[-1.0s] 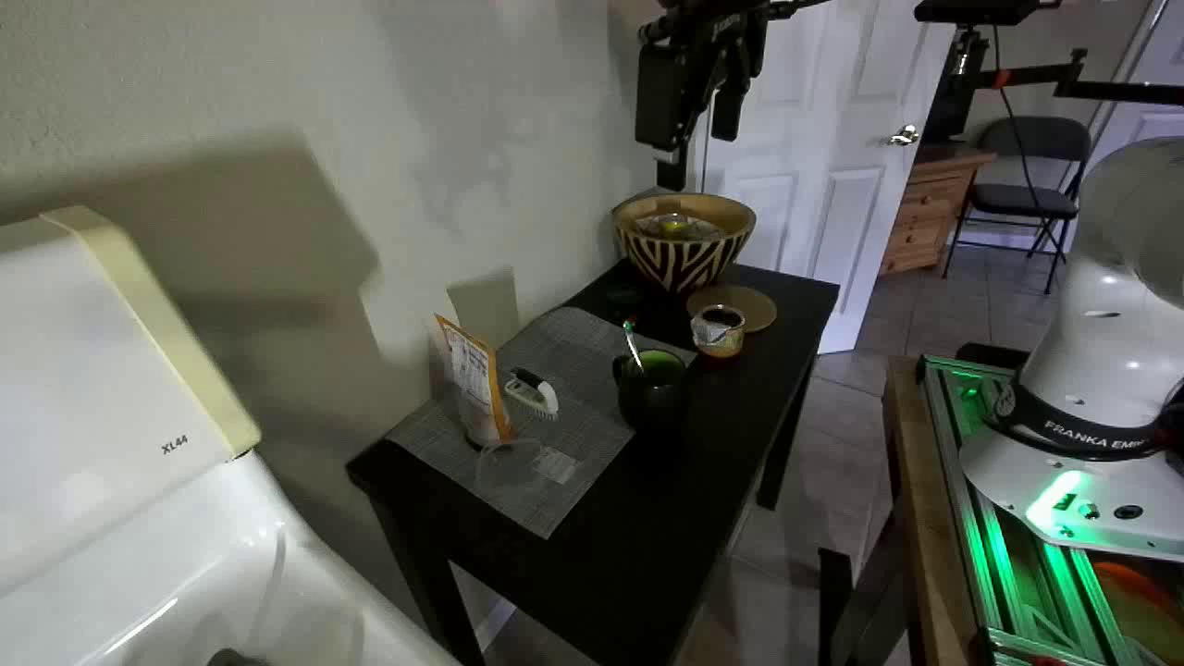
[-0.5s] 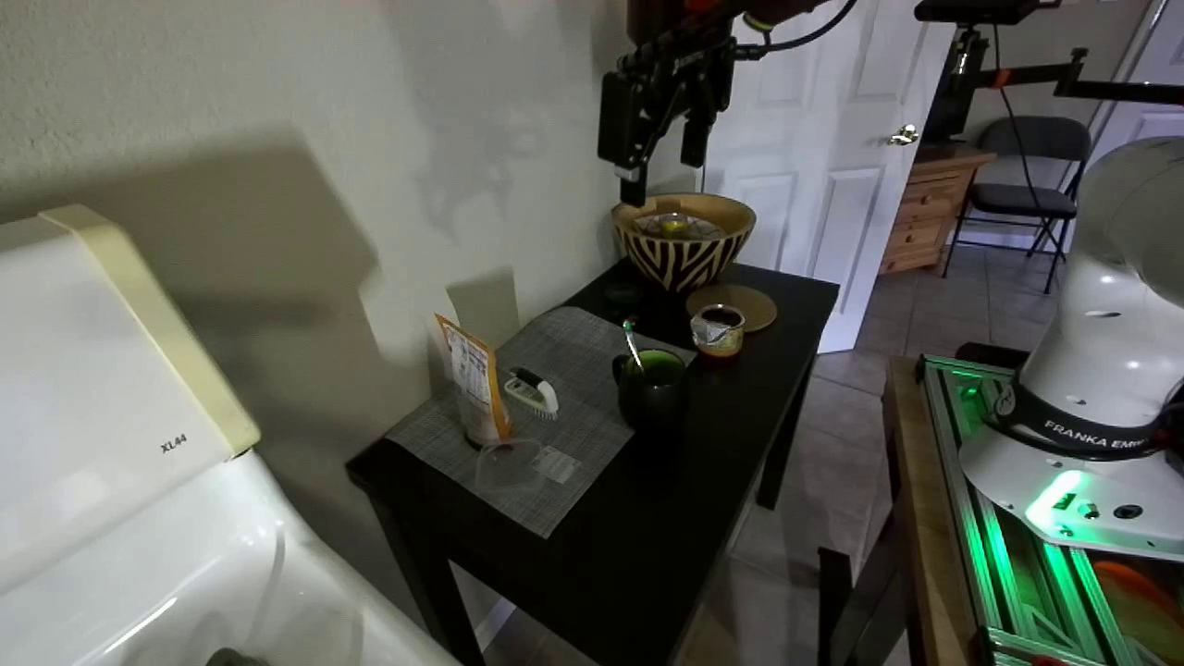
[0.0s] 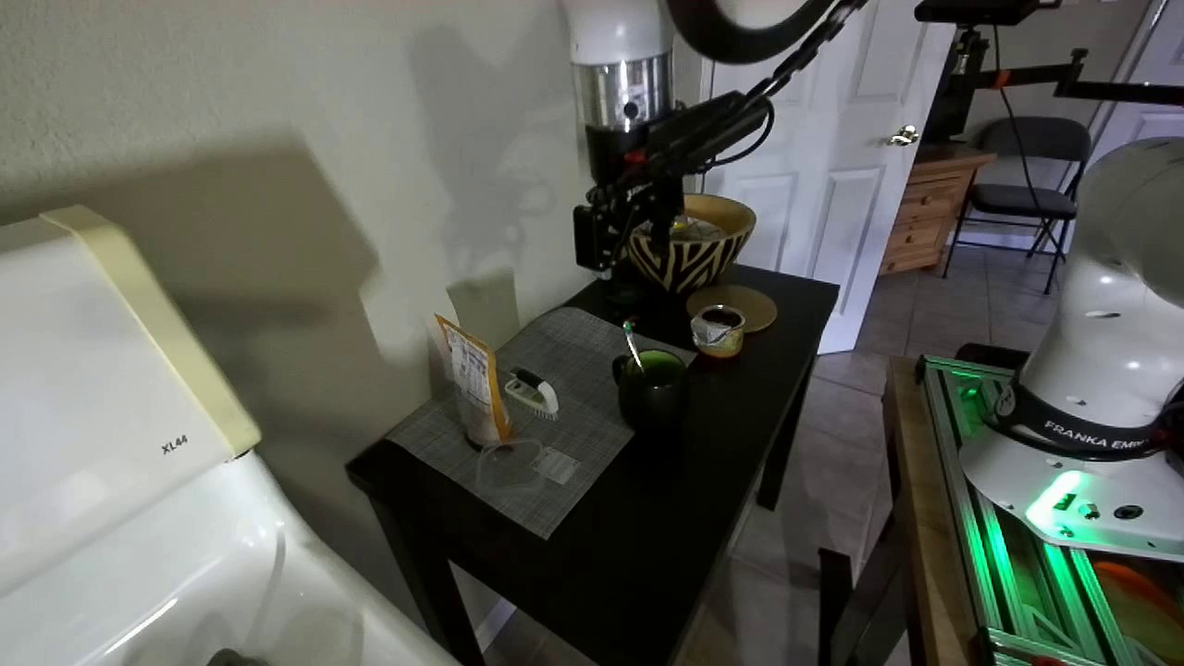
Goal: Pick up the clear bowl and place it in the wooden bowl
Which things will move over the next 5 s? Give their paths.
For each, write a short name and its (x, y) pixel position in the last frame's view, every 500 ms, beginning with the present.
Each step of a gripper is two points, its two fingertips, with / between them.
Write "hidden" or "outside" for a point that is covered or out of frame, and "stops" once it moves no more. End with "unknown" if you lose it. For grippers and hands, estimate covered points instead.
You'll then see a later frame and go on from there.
gripper: (659, 253)/(614, 289) (652, 288)/(607, 326) (614, 342)/(552, 365) (616, 389)/(557, 413) (608, 425)/(550, 453) (600, 425)/(542, 453) (584, 424)/(525, 449) (570, 442)/(511, 465) (550, 466)/(515, 476) (517, 467)/(511, 468) (536, 478)/(531, 479)

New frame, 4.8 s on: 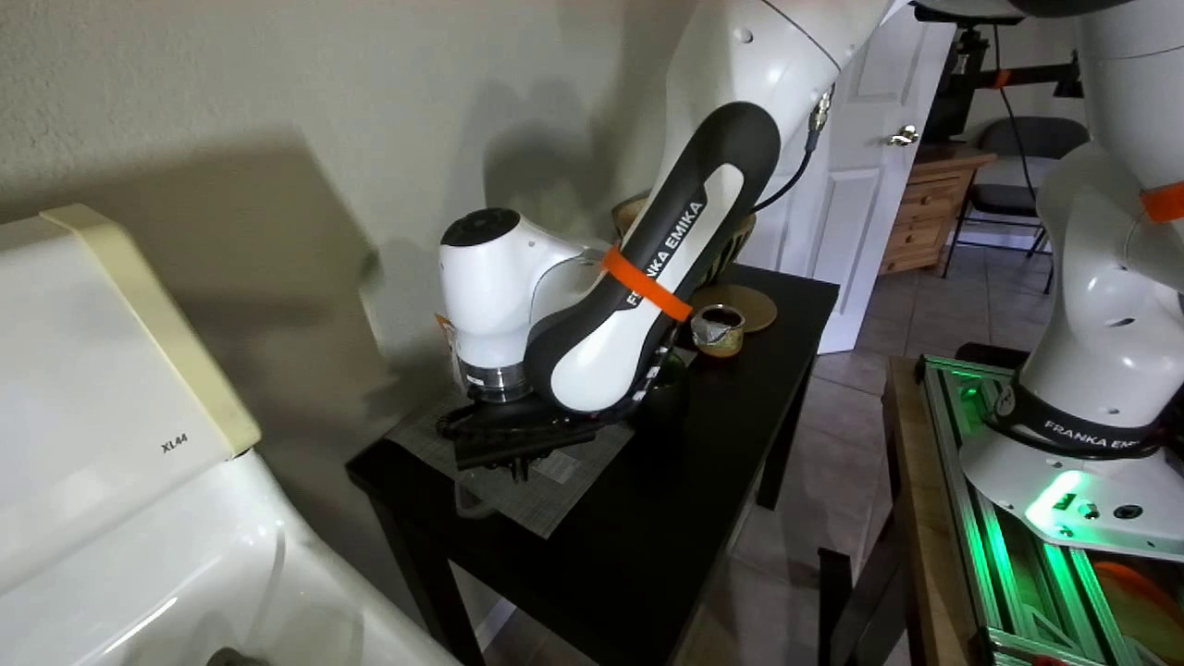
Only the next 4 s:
clear plastic bowl: (488, 487) (518, 456) (570, 305) (606, 257) (641, 212) (672, 194) (704, 176) (678, 213) (675, 218)
gripper: (522, 473)/(517, 474) (556, 441)/(550, 443) (604, 300)/(599, 301) (639, 238)/(633, 237) (667, 205)/(662, 204) (722, 178)/(719, 177) (731, 181)/(728, 179) (717, 186)/(710, 182) (696, 171)/(671, 159)

